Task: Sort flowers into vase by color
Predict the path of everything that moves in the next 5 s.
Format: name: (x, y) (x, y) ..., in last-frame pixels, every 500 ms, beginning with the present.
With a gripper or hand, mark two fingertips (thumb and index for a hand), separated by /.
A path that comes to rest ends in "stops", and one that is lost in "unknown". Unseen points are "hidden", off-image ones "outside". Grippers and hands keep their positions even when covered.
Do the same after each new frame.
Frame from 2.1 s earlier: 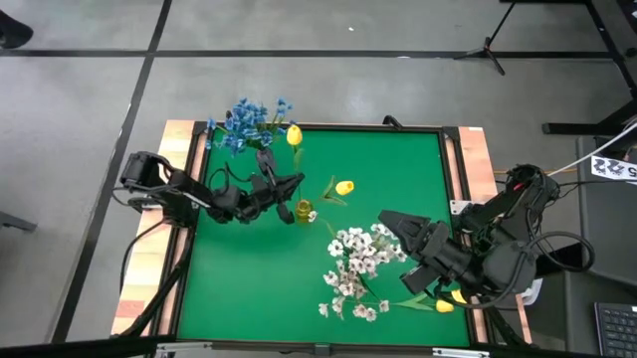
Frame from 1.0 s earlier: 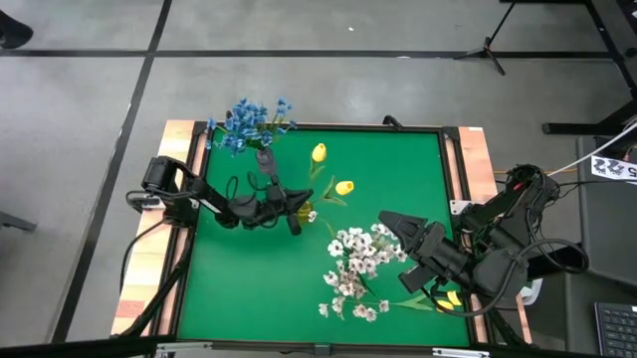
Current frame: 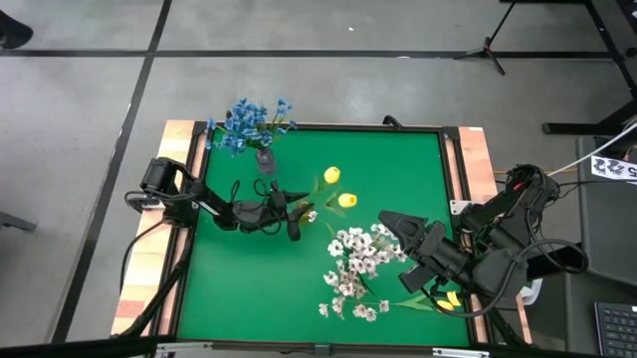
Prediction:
yellow tulip: (413, 304) (413, 304) (413, 304) (413, 304) (413, 304) (413, 304) (415, 302) (427, 287) (441, 265) (440, 255) (448, 239)
robot's left gripper: (310, 195)/(314, 204) (306, 185)/(313, 199) (287, 174)/(297, 188) (270, 181)/(277, 197) (266, 191)/(272, 208) stops
robot's right gripper: (380, 216)/(382, 213) (392, 202)/(396, 195) (404, 199)/(411, 183) (401, 256)/(401, 240) (392, 304)/(389, 289) (400, 314)/(397, 300) (404, 304)/(404, 303) (421, 285)/(421, 285) (430, 261)/(430, 260) (418, 251)/(419, 251) (422, 245)/(422, 244)

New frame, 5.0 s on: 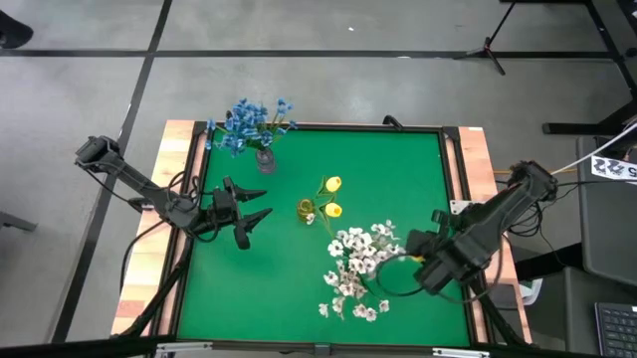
yellow tulip: (448, 239) (457, 216) (446, 183) (416, 163) (383, 155) (350, 148) (330, 156) (321, 161) (315, 156) stops
robot's left gripper: (268, 193)/(273, 209) (268, 193)/(273, 209) (265, 188)/(269, 204) (261, 183)/(260, 199) (271, 172)/(265, 188) (278, 167)/(270, 177) (304, 177)/(296, 187) (306, 180)/(297, 189) (305, 180)/(298, 189) (303, 182)/(301, 185) (304, 179)/(303, 180)
robot's right gripper: (422, 245)/(422, 244) (423, 226)/(424, 225) (423, 186)/(423, 186) (408, 137)/(409, 137) (376, 131)/(376, 131) (337, 138)/(337, 138) (324, 161)/(324, 161) (311, 164)/(311, 164) (308, 160)/(308, 160) stops

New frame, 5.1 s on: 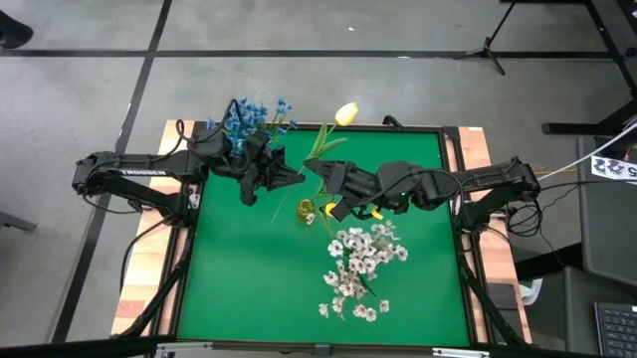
yellow tulip: (318, 152) (298, 121) (272, 142) (250, 144) (282, 148) (297, 151) (309, 158) (313, 167) (318, 176) (322, 181) (325, 185)
robot's left gripper: (304, 179)/(304, 179) (296, 156)/(296, 156) (282, 165)/(282, 165) (266, 168)/(266, 168) (289, 166)/(289, 166) (300, 167)/(300, 167) (311, 174)/(311, 174) (312, 182)/(312, 182) (312, 186)/(313, 187) (312, 190)/(312, 191) (311, 193)/(314, 197)
robot's right gripper: (309, 162)/(305, 162) (323, 178)/(319, 178) (371, 191)/(371, 188) (380, 211)/(382, 207) stops

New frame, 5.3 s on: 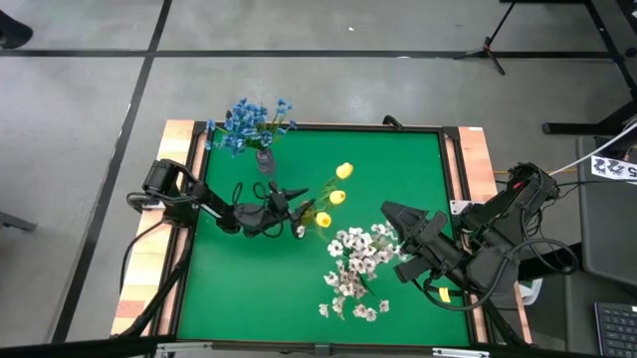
robot's left gripper: (309, 190)/(315, 200) (303, 181)/(312, 192) (293, 169)/(302, 180) (257, 163)/(263, 176) (220, 150)/(218, 160) (189, 204)/(169, 216) (170, 234)/(148, 245) (112, 229)/(89, 237) (153, 211)/(133, 223) (181, 237)/(163, 248) (185, 248)/(167, 258)
robot's right gripper: (383, 208)/(385, 204) (383, 207)/(385, 203) (392, 200)/(396, 192) (419, 187)/(423, 173) (433, 183)/(434, 170) (472, 238)/(465, 223) (466, 242)/(462, 226) (471, 230)/(467, 215) (467, 230)/(463, 215) (443, 239)/(441, 225) (443, 237)/(442, 223)

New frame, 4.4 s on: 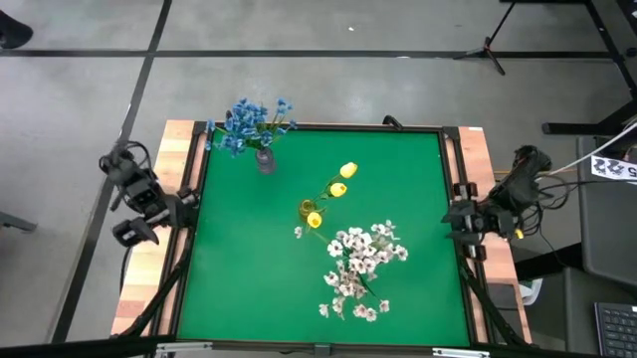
robot's left gripper: (178, 231)/(160, 243) (184, 246)/(166, 256) (180, 255)/(162, 263) (205, 255)/(189, 265) (229, 244)/(217, 257) (245, 226)/(237, 240) stops
robot's right gripper: (445, 239)/(442, 224) (444, 235)/(443, 222) (438, 237)/(437, 223) (430, 242)/(429, 229) (414, 234)/(415, 222) (409, 227)/(410, 217) (413, 244)/(412, 233) (401, 221)/(401, 210) (399, 214)/(400, 203) stops

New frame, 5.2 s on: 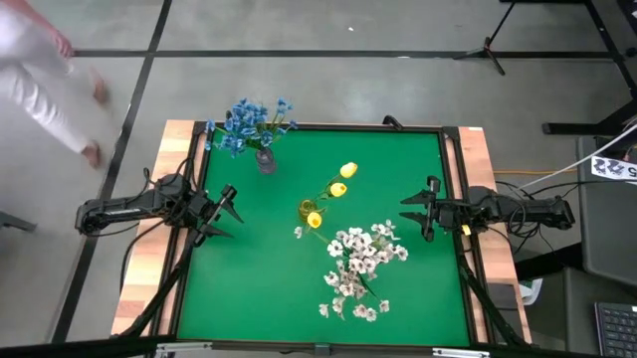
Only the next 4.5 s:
human hand: (69, 45)/(70, 55) outside outside outside outside outside outside outside outside (25, 10)/(33, 13)

